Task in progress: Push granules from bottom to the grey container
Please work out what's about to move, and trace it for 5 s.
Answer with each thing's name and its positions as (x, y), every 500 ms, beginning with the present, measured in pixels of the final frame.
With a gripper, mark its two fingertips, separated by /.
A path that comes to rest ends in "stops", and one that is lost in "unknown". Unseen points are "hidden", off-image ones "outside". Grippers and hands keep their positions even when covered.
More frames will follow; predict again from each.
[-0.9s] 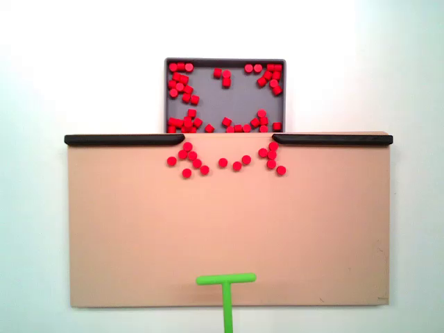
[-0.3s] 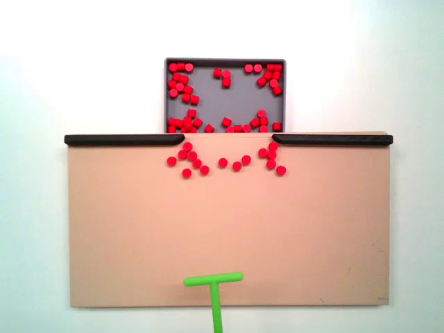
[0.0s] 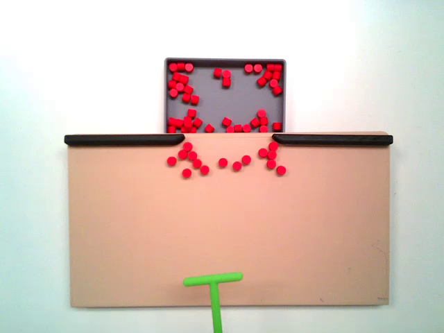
green T-shaped pusher with brown handle: (216, 321) (223, 321) (230, 321) (234, 321) (234, 314) (235, 287) (235, 262) (234, 245) (234, 236) (238, 217) (239, 192)
red cylindrical granule: (223, 162) (223, 162) (223, 162) (223, 162) (223, 162) (223, 162) (223, 162) (223, 162) (223, 162) (223, 161) (223, 151)
red cylindrical granule: (237, 166) (237, 166) (237, 166) (237, 166) (237, 166) (237, 166) (237, 166) (237, 166) (237, 166) (237, 163) (237, 146)
red cylindrical granule: (246, 160) (246, 160) (246, 160) (246, 160) (246, 160) (246, 160) (246, 160) (246, 160) (246, 160) (246, 158) (246, 148)
black robot gripper: outside outside outside outside outside outside (222, 291)/(251, 291) (221, 272)/(249, 273) (222, 262)/(249, 263) (226, 242)/(253, 243) (226, 216)/(253, 217)

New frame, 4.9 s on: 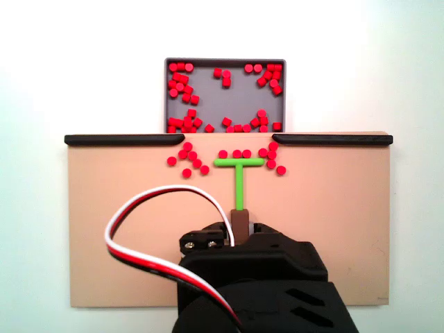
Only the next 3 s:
green T-shaped pusher with brown handle: (239, 198) (235, 166) (231, 141) (234, 172) (239, 283) (231, 317) (222, 325)
red cylindrical granule: (223, 154) (222, 137) (222, 124) stops
red cylindrical granule: (237, 154) (237, 115) (237, 84) stops
red cylindrical granule: (246, 154) (246, 126) (246, 104) stops
red cylindrical granule: (263, 153) (271, 124) (277, 101) stops
black robot gripper: (227, 223)/(254, 224) (222, 190)/(249, 191) (217, 165)/(245, 166) (219, 204)/(251, 206) outside outside outside

